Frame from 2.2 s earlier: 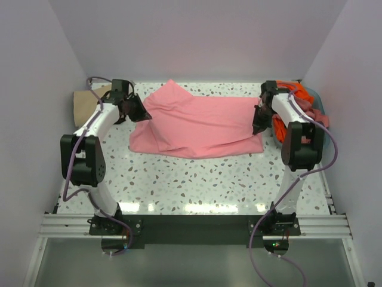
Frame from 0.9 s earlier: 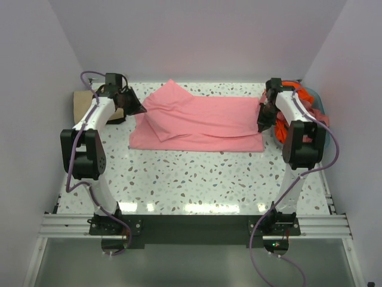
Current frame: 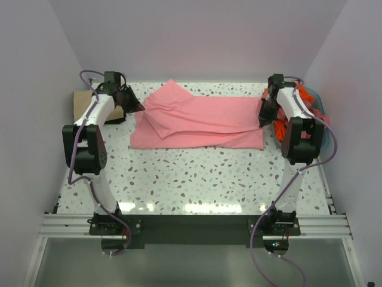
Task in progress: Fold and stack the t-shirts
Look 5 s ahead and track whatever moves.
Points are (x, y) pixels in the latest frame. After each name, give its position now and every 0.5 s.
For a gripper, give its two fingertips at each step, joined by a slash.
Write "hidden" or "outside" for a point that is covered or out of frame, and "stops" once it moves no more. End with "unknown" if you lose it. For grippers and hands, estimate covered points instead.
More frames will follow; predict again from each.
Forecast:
robot's left gripper: (144, 109)/(144, 109) (139, 104)/(151, 96) (136, 129)/(149, 123) (131, 136)/(142, 131) (131, 143)/(141, 139) (136, 144)/(137, 144) (134, 145)/(137, 144) (134, 145)/(137, 145) (132, 143)/(132, 143) (130, 142)/(130, 142) (124, 143)/(124, 143)
robot's right gripper: (261, 127)/(261, 127) (255, 119)/(265, 122) (254, 142)/(264, 145) (255, 142)/(264, 145) (255, 141)/(264, 144) (256, 141)/(265, 144) (256, 141)/(265, 144) (256, 141)/(265, 144) (257, 141)/(266, 144) (257, 144)/(266, 146) (253, 146)/(263, 149)

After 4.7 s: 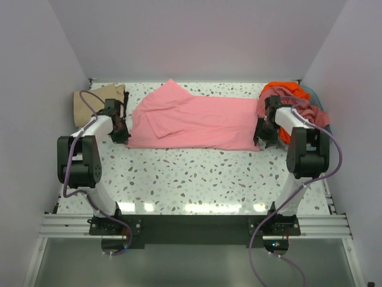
robot's left gripper: (126, 143)/(126, 143) (122, 143)/(122, 143) (122, 145)/(122, 145) (123, 145)/(123, 145) (123, 144)/(123, 144) (123, 143)/(123, 143) (123, 143)/(123, 143) (123, 143)/(123, 143) (123, 147)/(123, 147) (116, 140)/(128, 137) (155, 139)/(164, 138)
robot's right gripper: (256, 145)/(265, 147) (252, 147)/(262, 150) (251, 147)/(261, 150) (250, 147)/(260, 150) (250, 149)/(260, 152) (250, 152)/(259, 155) (249, 157)/(257, 159) (252, 158)/(256, 159) (254, 158)/(256, 158) (253, 156)/(263, 159) (255, 144)/(266, 147)

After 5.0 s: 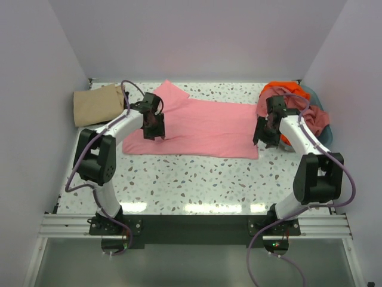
robot's left gripper: (155, 139)/(164, 138) (154, 140)/(162, 139) (154, 142)/(159, 141) (156, 142)/(159, 142) (160, 136)/(160, 136) (168, 127)/(168, 127) (174, 125)/(175, 125) (167, 120)/(183, 122) (141, 134)/(159, 131) (143, 140)/(161, 137) (138, 149)/(156, 146)
robot's right gripper: (255, 144)/(266, 147) (255, 146)/(266, 149) (255, 146)/(265, 150) (254, 148)/(265, 151) (254, 148)/(264, 151) (253, 148)/(263, 151) (252, 148)/(263, 151) (250, 148)/(261, 151) (237, 143)/(249, 145) (236, 150)/(247, 152) (238, 154)/(248, 155)

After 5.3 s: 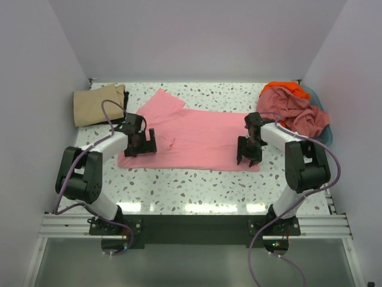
pink t-shirt: (187, 136) (187, 137) (187, 137) (187, 140) (189, 148) (189, 154) stops
robot's left gripper: (136, 155)/(155, 152) (141, 129)/(159, 125) (143, 134)/(161, 132) (142, 137)/(160, 135) (140, 147)/(158, 146) (141, 138)/(160, 137) (144, 127)/(162, 125) (142, 129)/(161, 127) (144, 123)/(162, 121) (150, 108)/(167, 107) (149, 103)/(166, 102)
robot's right gripper: (238, 163)/(249, 165) (234, 132)/(245, 134) (233, 143)/(243, 144) (234, 144)/(244, 145) (238, 156)/(249, 157) (240, 148)/(252, 150) (250, 136)/(261, 138) (255, 132)/(264, 134) (256, 131)/(260, 132) (256, 134)/(256, 134) (253, 137)/(253, 137)

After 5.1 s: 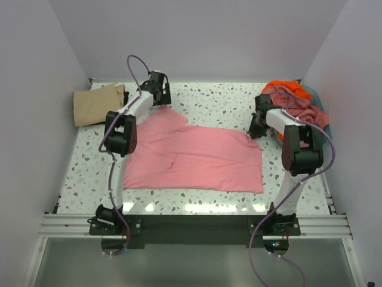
pink t-shirt: (189, 154) (189, 154) (189, 154) (189, 154) (189, 156) (189, 159) (189, 163) (189, 166) stops
robot's left gripper: (149, 104)/(166, 102) (157, 104)/(166, 103) (163, 104)/(163, 104) (160, 105)/(160, 105) (152, 107)/(152, 107) (143, 121)/(143, 121) (137, 136)/(137, 136) (132, 144)/(132, 144) (123, 152)/(135, 149) (128, 145)/(142, 141) (137, 150)/(150, 145)
robot's right gripper: (253, 138)/(253, 138) (251, 139)/(251, 139) (251, 137)/(251, 137) (252, 135)/(252, 135) (257, 135)/(257, 135) (259, 144)/(259, 144) (261, 153)/(261, 153) (260, 157)/(260, 157) (259, 163)/(265, 163) (254, 157)/(263, 158) (253, 160)/(261, 161)

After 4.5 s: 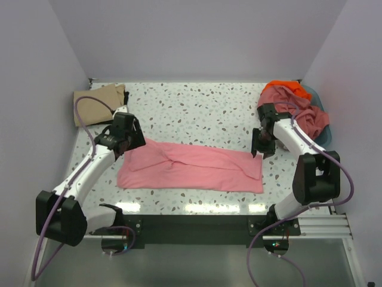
robot's left gripper: (128, 145)/(142, 141) (137, 150)/(150, 145) (140, 160)/(153, 155) (141, 159)/(154, 154) (141, 158)/(154, 153) (141, 157)/(154, 152) (141, 157)/(154, 152) (140, 157)/(153, 152) (137, 148)/(154, 144) (153, 144)/(169, 143) (156, 147)/(164, 146)
robot's right gripper: (254, 157)/(263, 158) (253, 160)/(261, 161) (254, 163)/(262, 165) (257, 163)/(261, 164) (260, 162)/(261, 162) (263, 157)/(266, 158) (264, 158)/(266, 158) (267, 156)/(268, 156) (254, 149)/(260, 150) (241, 151)/(247, 152) (242, 156)/(247, 157)

